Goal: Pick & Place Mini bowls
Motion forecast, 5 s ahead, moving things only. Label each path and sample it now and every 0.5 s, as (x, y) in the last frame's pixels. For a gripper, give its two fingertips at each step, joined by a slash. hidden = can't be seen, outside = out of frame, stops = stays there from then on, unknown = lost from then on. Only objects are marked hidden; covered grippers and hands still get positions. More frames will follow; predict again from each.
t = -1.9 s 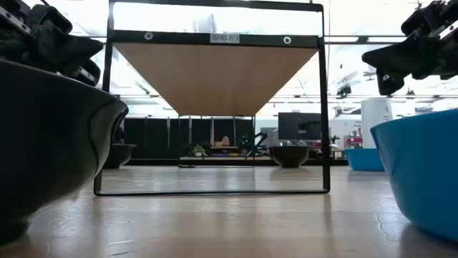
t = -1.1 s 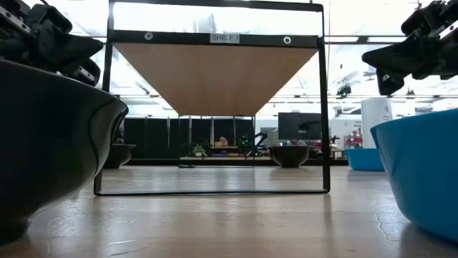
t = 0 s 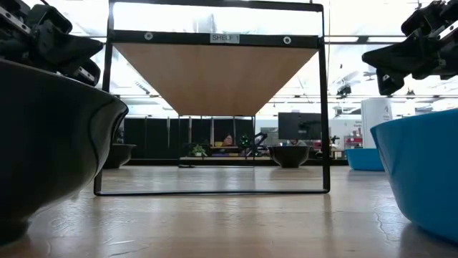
black bowl: (289, 156) (289, 156) (289, 156) (289, 156) (289, 156) (289, 156) (289, 156) (289, 156) (290, 156) (292, 153) (293, 132)
robot's right gripper: (363, 58)/(363, 58) (363, 41)/(363, 41) (345, 70)/(345, 70) (315, 58)/(315, 58) (319, 84)/(319, 84) (307, 123)/(307, 124) (298, 127)/(309, 130) (300, 146)/(310, 147) (304, 151)/(311, 152) (304, 149)/(305, 149) (309, 128)/(309, 128)

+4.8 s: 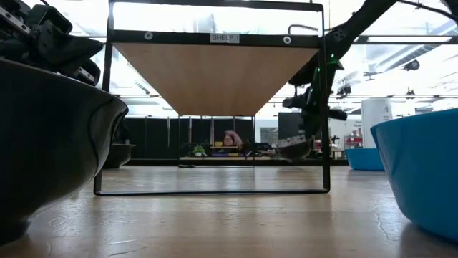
black bowl: (293, 149) (291, 107) hidden hidden hidden hidden hidden hidden hidden hidden hidden
robot's right gripper: (305, 138)/(305, 138) (308, 102)/(308, 102) (299, 69)/(299, 69) (257, 55)/(257, 55) (241, 67)/(241, 67) (234, 81)/(234, 81) (232, 84)/(232, 84) (229, 80)/(234, 84) (241, 62)/(247, 68) (282, 71)/(288, 74) (320, 93)/(325, 95)

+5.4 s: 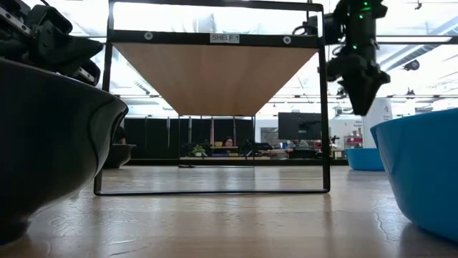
blue bowl: (371, 159) (371, 159) (371, 159) (374, 158) (379, 156) (381, 138) (369, 87) (306, 32) (266, 34) (245, 39) (232, 45)
robot's right gripper: (356, 115)/(361, 116) (359, 141)/(363, 139) (368, 159)/(371, 157) (368, 160)/(369, 160) (372, 156)/(372, 156) (377, 134)/(377, 134) (366, 79)/(366, 79) (314, 18)/(314, 18) (267, 34)/(267, 34) (251, 40)/(251, 40) (236, 33)/(235, 35)

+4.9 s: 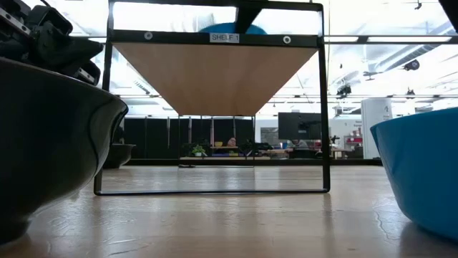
robot's right gripper: (242, 36)/(241, 37) (226, 3)/(226, 10) outside outside outside outside outside outside outside outside outside

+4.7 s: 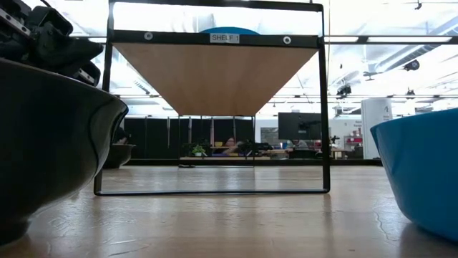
blue bowl: hidden hidden hidden hidden hidden hidden hidden hidden (417, 13) (354, 4) (291, 5)
robot's right gripper: outside outside outside outside outside outside outside outside outside (377, 10)/(377, 10) (313, 7)/(313, 7)

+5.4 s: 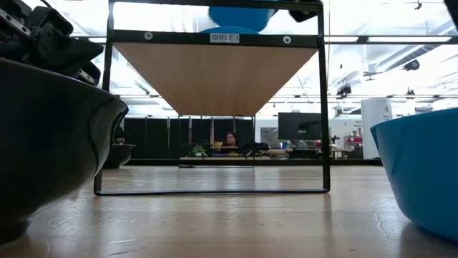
blue bowl: (243, 9) (235, 16) (232, 30) (235, 44) stops
robot's right gripper: (268, 16)/(268, 16) (254, 34)/(254, 34) (253, 37)/(254, 38) (250, 33)/(257, 40) (250, 26)/(252, 29) (252, 36)/(252, 36) (253, 35)/(253, 35) outside outside outside outside

